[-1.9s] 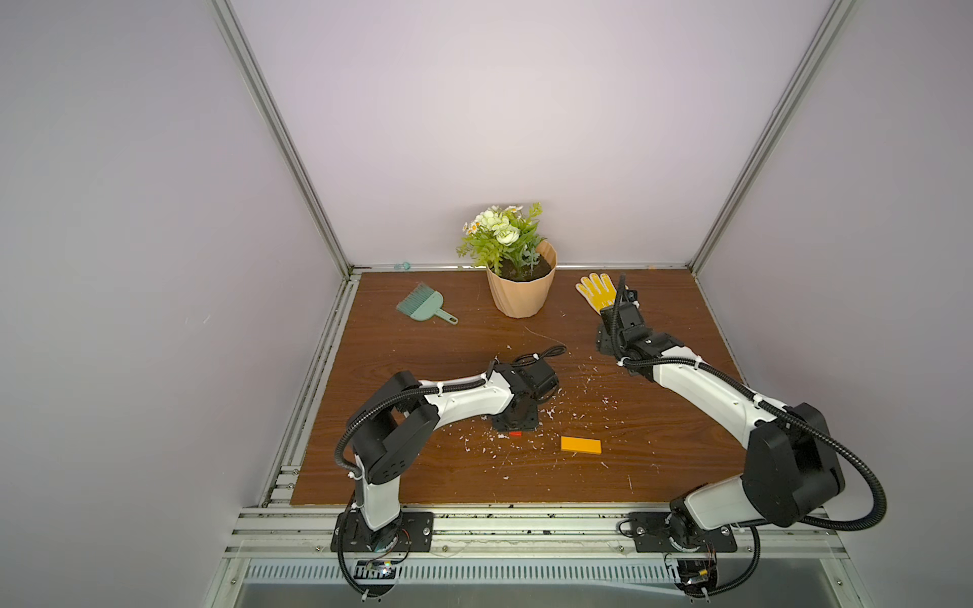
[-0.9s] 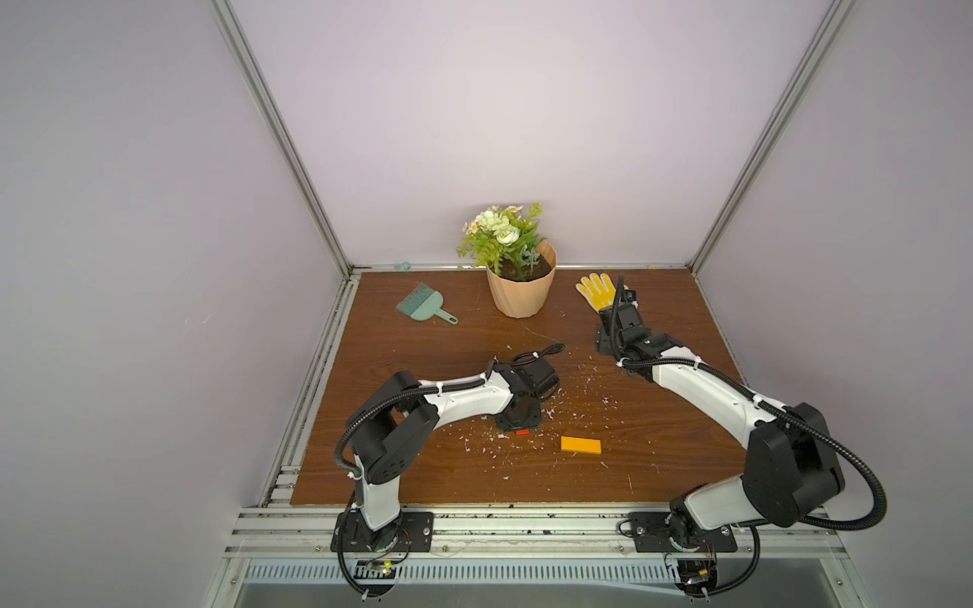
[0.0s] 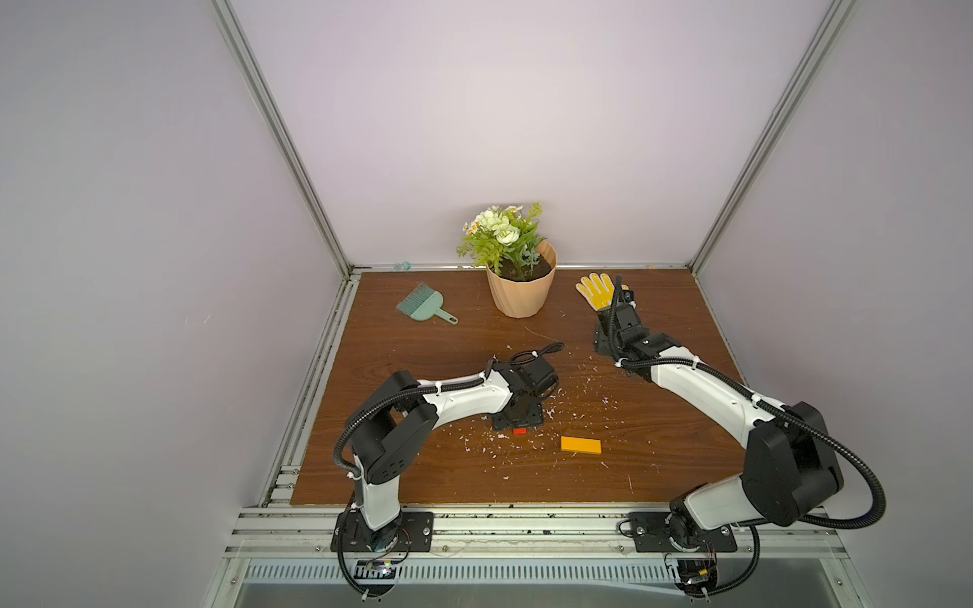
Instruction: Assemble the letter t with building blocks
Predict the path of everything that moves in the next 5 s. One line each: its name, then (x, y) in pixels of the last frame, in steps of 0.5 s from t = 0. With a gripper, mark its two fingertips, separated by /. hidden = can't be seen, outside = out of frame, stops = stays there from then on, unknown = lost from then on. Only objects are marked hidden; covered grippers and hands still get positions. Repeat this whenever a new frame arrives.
orange block: (581, 445) (581, 445) (581, 445) hidden (582, 446) (579, 450) (553, 422) hidden (556, 416) (551, 427) (545, 427)
left gripper: (503, 426)/(537, 423) (496, 398)/(528, 395) (464, 392)/(490, 388) (450, 388)/(477, 382) (450, 391)/(477, 384) (451, 389)/(479, 383) (446, 386)/(473, 380) (437, 383)/(464, 376) (428, 382)/(455, 374) stops
right gripper: (620, 351)/(596, 345) (587, 383)/(570, 363) (570, 438)/(553, 416) (578, 464)/(559, 442) (575, 463)/(558, 444) (572, 459)/(575, 445) (548, 428)/(559, 417) (555, 420)/(562, 406) (560, 427)/(563, 412) (556, 436)/(556, 421) (550, 435)/(550, 420)

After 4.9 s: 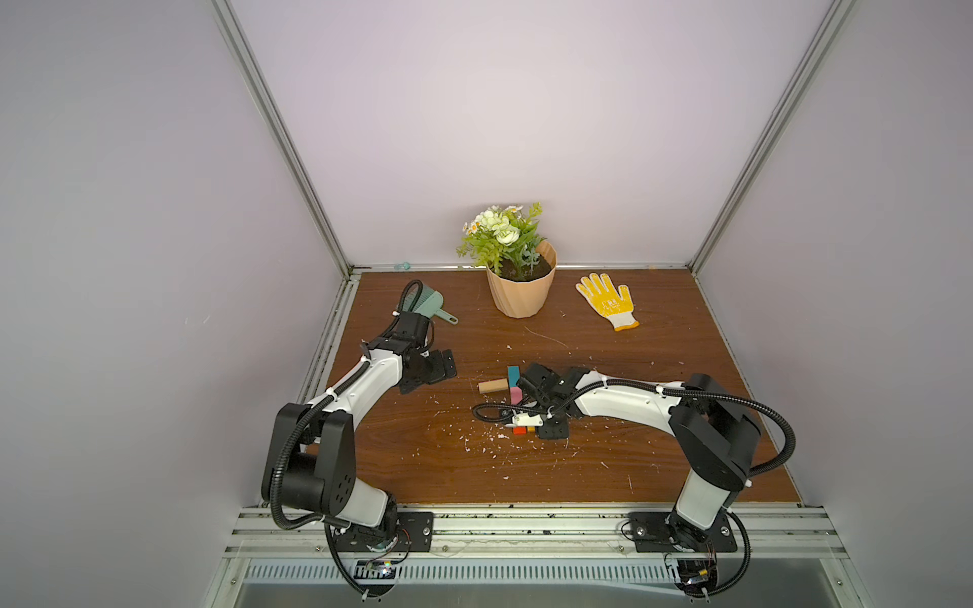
left gripper: (426, 382)/(453, 374) (424, 380)/(452, 372) (424, 380)/(452, 372) (424, 381)/(452, 374) (428, 392)/(457, 384) (435, 394)/(463, 386) (444, 392)/(470, 385) (448, 392)/(474, 385) stops
right gripper: (550, 435)/(550, 420) (549, 436)/(549, 420) (547, 445)/(547, 414) (549, 407)/(551, 383) (555, 393)/(545, 376) (559, 384)/(547, 368) stops

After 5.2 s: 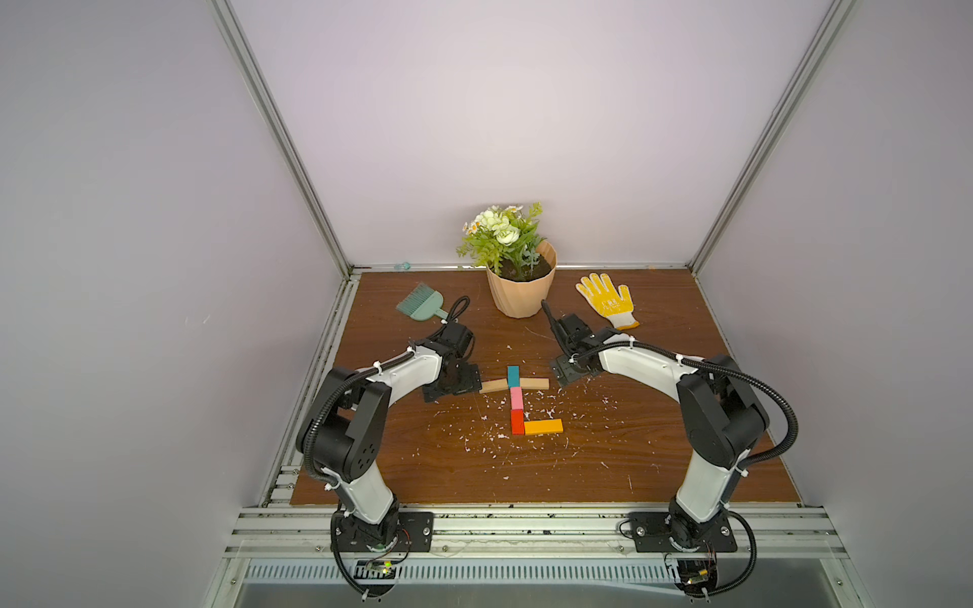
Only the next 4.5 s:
left gripper: (455, 392)/(479, 385) (456, 391)/(482, 385) (452, 380)/(475, 374) (429, 354)/(452, 345) (392, 344)/(421, 340) (366, 366)/(409, 361) stops
right gripper: (566, 385)/(552, 365) (566, 385)/(552, 365) (572, 379)/(558, 360) (590, 363)/(575, 347) (690, 365)/(638, 348) (697, 368)/(641, 358) (689, 368)/(636, 361) stops

